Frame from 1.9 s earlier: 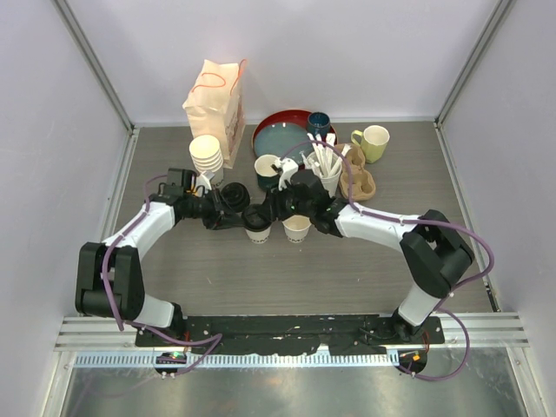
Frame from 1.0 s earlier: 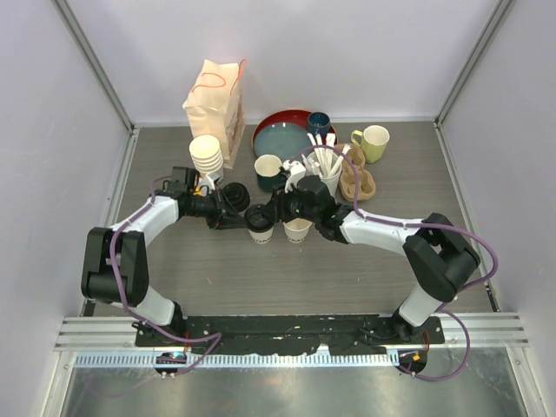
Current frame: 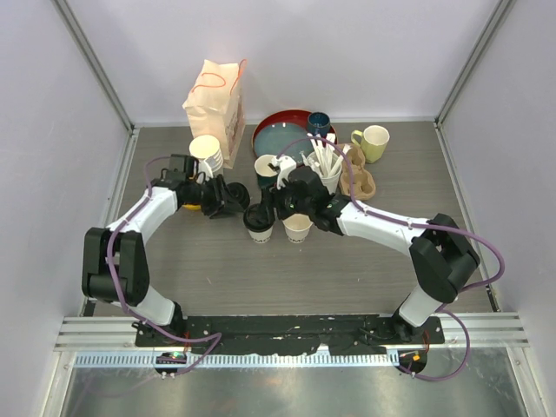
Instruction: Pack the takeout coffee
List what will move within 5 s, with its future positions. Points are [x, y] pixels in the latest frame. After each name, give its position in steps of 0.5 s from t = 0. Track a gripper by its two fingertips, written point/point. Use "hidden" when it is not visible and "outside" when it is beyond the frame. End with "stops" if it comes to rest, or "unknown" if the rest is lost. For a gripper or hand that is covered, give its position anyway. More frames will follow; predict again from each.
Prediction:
black cup lid: [235, 195] [235, 195] [235, 195] [235, 195] [235, 194] [235, 193] [229, 185] [240, 178] [256, 195] [268, 212] [284, 224]
robot's left gripper: [235, 214]/[242, 209] [223, 186]/[230, 186] [216, 194]/[224, 195] [216, 195]/[224, 195] [221, 193]/[225, 192] [223, 191]/[223, 191] [218, 182]/[218, 182] [226, 169]/[226, 169] [246, 186]/[246, 186] [261, 200]/[261, 200] [276, 215]/[276, 215]
robot's right gripper: [257, 212]/[271, 204] [261, 208]/[275, 199] [265, 204]/[280, 194] [267, 207]/[282, 197] [268, 210]/[282, 200] [270, 214]/[285, 204] [271, 210]/[286, 200] [294, 207]/[311, 200] [304, 215]/[312, 212] [309, 219]/[310, 219] [305, 227]/[313, 223]

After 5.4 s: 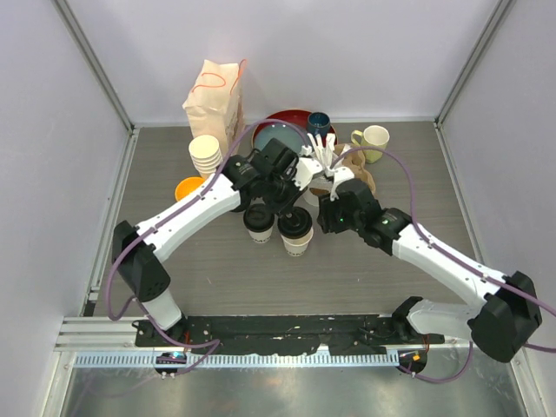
robot's left gripper: [289, 211]/[289, 211] [289, 221]/[289, 221] [293, 220]/[293, 221] [293, 220]/[293, 220] [294, 221]/[294, 222] [293, 221]/[293, 221] [294, 218]/[294, 218] stops
robot's right gripper: [319, 220]/[331, 216] [333, 211]/[345, 209] [334, 211]/[346, 209] [333, 211]/[345, 209] [323, 215]/[336, 212] [313, 220]/[327, 215] [312, 221]/[325, 215] [308, 223]/[321, 218] [306, 224]/[317, 219] [303, 223]/[313, 218] [301, 223]/[311, 218]

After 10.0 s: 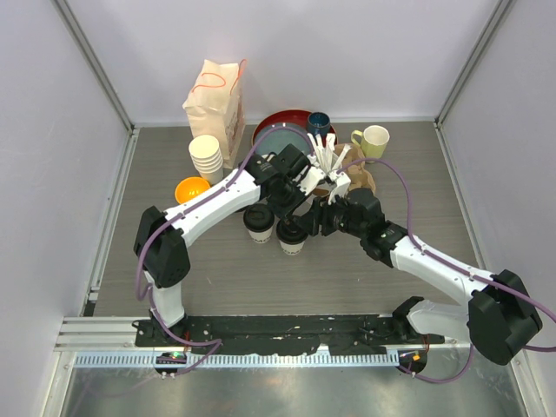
robot's left gripper: [288, 218]/[288, 218] [287, 219]/[287, 219] [288, 221]/[288, 221] [290, 215]/[290, 215] [291, 211]/[291, 211] [290, 213]/[290, 213] [288, 216]/[288, 216] [288, 217]/[288, 218] [288, 218]/[288, 218] [285, 216]/[290, 221] [279, 205]/[284, 209]
robot's right gripper: [296, 222]/[307, 217] [295, 222]/[305, 217] [295, 223]/[306, 218] [299, 228]/[309, 221] [302, 232]/[313, 222] [299, 234]/[315, 220] [299, 234]/[315, 220] [299, 234]/[315, 220] [299, 235]/[315, 221] [298, 235]/[312, 224] [302, 228]/[314, 222]

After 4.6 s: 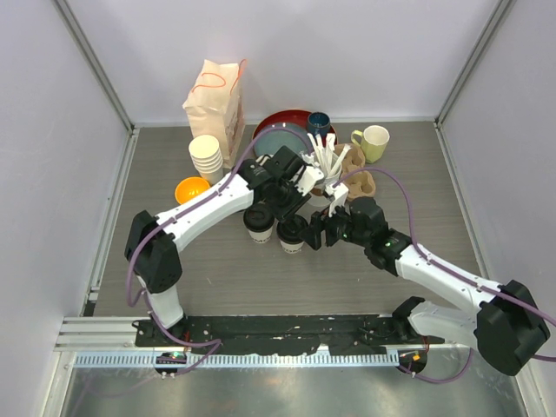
robot's left gripper: [285, 214]/[290, 220] [272, 206]/[276, 208] [273, 222]/[279, 224] [275, 222]/[279, 223] [275, 223]/[277, 224] [276, 225]/[279, 225] [282, 224]/[283, 225] [286, 224]/[286, 224] [286, 222]/[288, 223] [284, 222]/[288, 223] [282, 221]/[286, 222]
robot's right gripper: [298, 234]/[312, 224] [301, 228]/[314, 222] [297, 227]/[311, 221] [297, 226]/[310, 220] [297, 226]/[309, 221] [302, 227]/[309, 224] [307, 227]/[313, 225] stops

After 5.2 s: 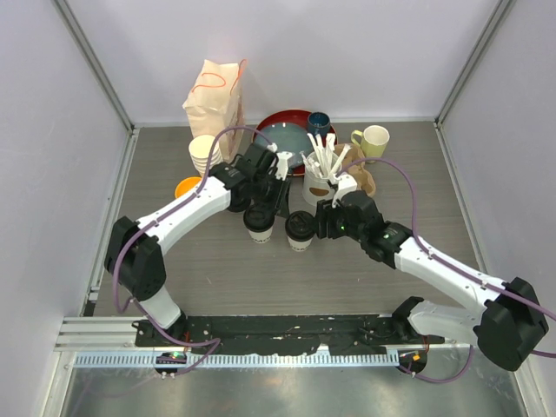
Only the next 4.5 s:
robot's right gripper: [312, 224]/[326, 219] [307, 225]/[319, 222] [306, 220]/[315, 217] [304, 216]/[313, 211] [302, 218]/[315, 210] [299, 224]/[316, 216] [298, 226]/[314, 218] [302, 227]/[313, 222] stops

